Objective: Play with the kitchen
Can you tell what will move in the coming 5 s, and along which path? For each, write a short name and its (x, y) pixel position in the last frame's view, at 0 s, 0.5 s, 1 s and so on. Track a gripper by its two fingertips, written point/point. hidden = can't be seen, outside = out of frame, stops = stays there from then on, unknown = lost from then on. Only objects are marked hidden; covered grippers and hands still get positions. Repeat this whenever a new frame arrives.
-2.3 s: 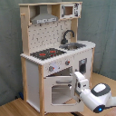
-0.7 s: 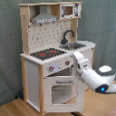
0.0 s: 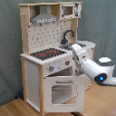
gripper: (71, 48)/(73, 56) (70, 45)/(73, 54) (70, 43)/(75, 51) (72, 41)/(77, 49) (75, 41)/(81, 48) (77, 43)/(85, 50) (78, 46)/(87, 52) (78, 51)/(87, 56) (77, 54)/(88, 58) (78, 57)/(88, 60) (77, 61)/(88, 62)

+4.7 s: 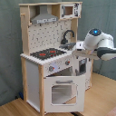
gripper: (78, 58)/(88, 60) (77, 62)/(87, 63) (75, 65)/(85, 65) (74, 68)/(84, 68) (79, 69)/(79, 69) (79, 71)/(79, 71) (80, 76)/(80, 76) (79, 78)/(79, 78) (78, 79)/(78, 79) (78, 81)/(78, 81) (78, 83)/(78, 83)

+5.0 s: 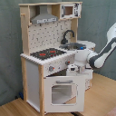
white toy oven door with window and gray handle: (65, 94) (65, 96) (65, 97) (65, 98) (65, 99) (65, 100) stops
gripper: (78, 83)/(78, 83) (78, 86)/(78, 86) (79, 88)/(79, 88) (81, 91)/(81, 91) (82, 93)/(82, 93) (84, 94)/(84, 94) (84, 94)/(84, 94) (77, 91)/(89, 95) (76, 86)/(87, 91) (76, 83)/(87, 88) (77, 79)/(87, 85)

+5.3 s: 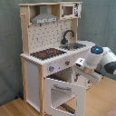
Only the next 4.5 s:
gripper: (77, 76)/(87, 82) (78, 71)/(88, 77) (80, 66)/(90, 73) (83, 63)/(93, 69) (85, 60)/(95, 66) (85, 58)/(95, 64) (84, 58)/(94, 63) (81, 60)/(91, 63) (77, 62)/(87, 64) (73, 64)/(82, 65)

